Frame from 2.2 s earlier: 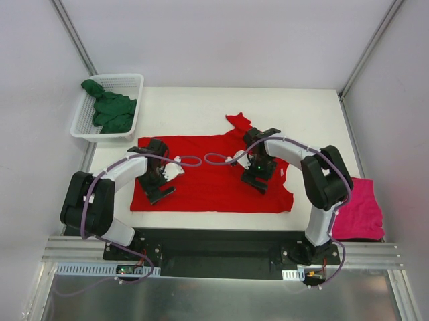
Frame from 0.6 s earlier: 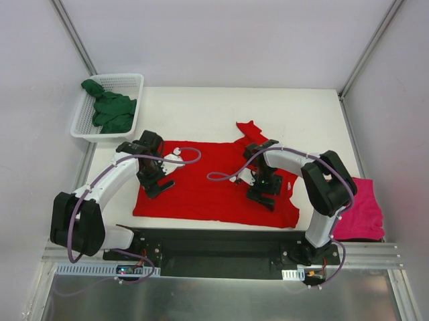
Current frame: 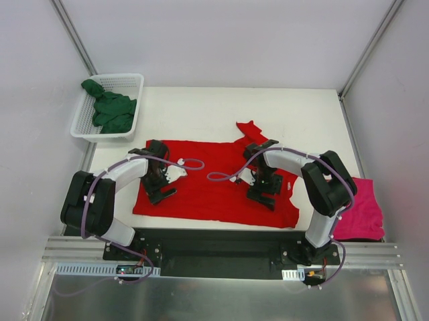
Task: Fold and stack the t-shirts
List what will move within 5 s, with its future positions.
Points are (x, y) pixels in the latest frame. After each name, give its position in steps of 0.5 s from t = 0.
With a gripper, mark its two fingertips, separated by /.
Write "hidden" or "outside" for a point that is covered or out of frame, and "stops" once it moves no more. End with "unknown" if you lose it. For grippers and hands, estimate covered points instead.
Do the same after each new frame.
robot's left gripper: (148, 185)/(156, 203) (148, 187)/(156, 206) (147, 192)/(155, 211) (147, 197)/(154, 216) (154, 143)/(165, 164) (161, 132)/(171, 151) (159, 133)/(169, 152) (160, 135)/(170, 154) (164, 132)/(173, 152) stops
robot's right gripper: (272, 210)/(278, 194) (273, 209)/(278, 194) (272, 206)/(277, 191) (273, 211)/(278, 196) (271, 159)/(280, 141) (262, 131)/(272, 119) (247, 123)/(255, 115) (229, 132)/(236, 124) (231, 135)/(238, 126) (233, 131)/(237, 126) (235, 128)/(236, 127)

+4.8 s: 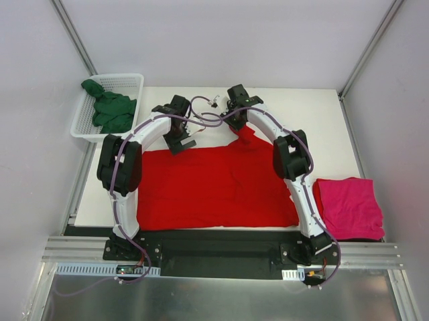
robot's right gripper: (234, 130)/(237, 126) (236, 128)/(236, 128) (244, 127)/(244, 127) (254, 121)/(254, 121) (265, 127)/(265, 127) (269, 131)/(272, 125) (255, 127)/(259, 121) (251, 134)/(254, 128) (245, 127)/(248, 121) (232, 129)/(235, 124) (233, 124)/(237, 118)

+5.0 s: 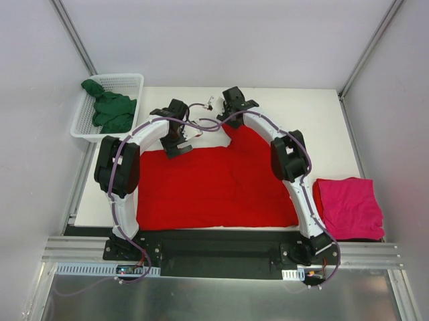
robot's left gripper: (163, 137)/(171, 157) (137, 139)/(149, 157) (132, 141)/(144, 159) (143, 143)/(155, 161) (147, 167)/(157, 186) (147, 172)/(155, 192) (146, 181)/(150, 204) (147, 189)/(149, 211) (151, 191)/(149, 213) (152, 196)/(149, 219) (154, 183)/(157, 206)
robot's right gripper: (234, 125)/(237, 119) (235, 124)/(239, 119) (233, 120)/(237, 114) (250, 133)/(254, 127) (269, 190)/(273, 185) (267, 196)/(270, 190) (275, 212)/(278, 205) (276, 216)/(278, 210) (277, 221)/(278, 214) (282, 231)/(282, 224) (273, 208)/(275, 199)

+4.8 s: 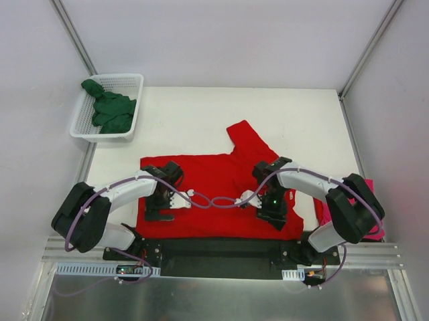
robot's left gripper: (151, 196)/(150, 219) (149, 157)/(160, 177) (147, 155)/(159, 174) (143, 161)/(155, 179) (143, 160)/(156, 178) (144, 159)/(156, 177) (145, 158)/(157, 177) (146, 158)/(157, 178) (148, 158)/(159, 177) stops
robot's right gripper: (278, 230)/(278, 222) (259, 152)/(272, 135) (255, 126)/(269, 112) (244, 124)/(255, 114) (238, 125)/(247, 117) (243, 124)/(252, 116) (245, 123)/(248, 120) (247, 123)/(247, 123) (252, 122)/(253, 122) (260, 121)/(260, 121) (263, 122)/(263, 122)

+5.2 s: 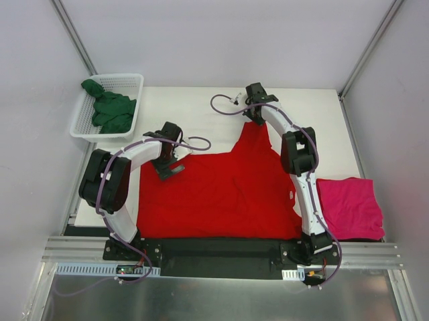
robot's left gripper: (150, 158)/(161, 177) (140, 135)/(152, 154) (137, 142)/(147, 161) (141, 152)/(143, 157) (141, 160)/(143, 166) (142, 151)/(145, 157) (142, 154)/(144, 160) (143, 157)/(145, 162) (143, 158)/(144, 160) (143, 159)/(144, 160) (144, 154)/(144, 154)
robot's right gripper: (263, 122)/(263, 122) (263, 123)/(264, 122) (263, 123)/(264, 122) (264, 123)/(264, 122) (264, 123)/(264, 122) (263, 123)/(263, 122) (263, 123)/(263, 122) (262, 123)/(263, 122) (262, 123)/(262, 123) (262, 123)/(262, 123) (265, 114)/(265, 114)

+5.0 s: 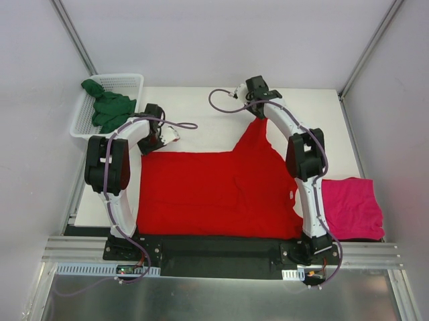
red t-shirt: (222, 189) (221, 184) (220, 179) (219, 173) (220, 168) (220, 163) (220, 157) (219, 153) (218, 150) stops
robot's left gripper: (144, 154)/(144, 154) (144, 151)/(144, 152) (143, 140)/(144, 141) (143, 137)/(144, 138) (144, 137)/(144, 138) (143, 131)/(144, 132) (142, 126)/(143, 127) (142, 121)/(142, 122) (142, 120)/(142, 121) (143, 116)/(143, 117) (141, 115)/(141, 116)
robot's right gripper: (265, 114)/(265, 114) (266, 113)/(266, 113) (267, 107)/(267, 107) (269, 99)/(269, 99) (268, 92)/(268, 92) (265, 83)/(265, 83) (264, 80)/(264, 80) (264, 77)/(264, 77) (263, 71)/(263, 71) (266, 64)/(266, 64) (265, 84)/(265, 84)

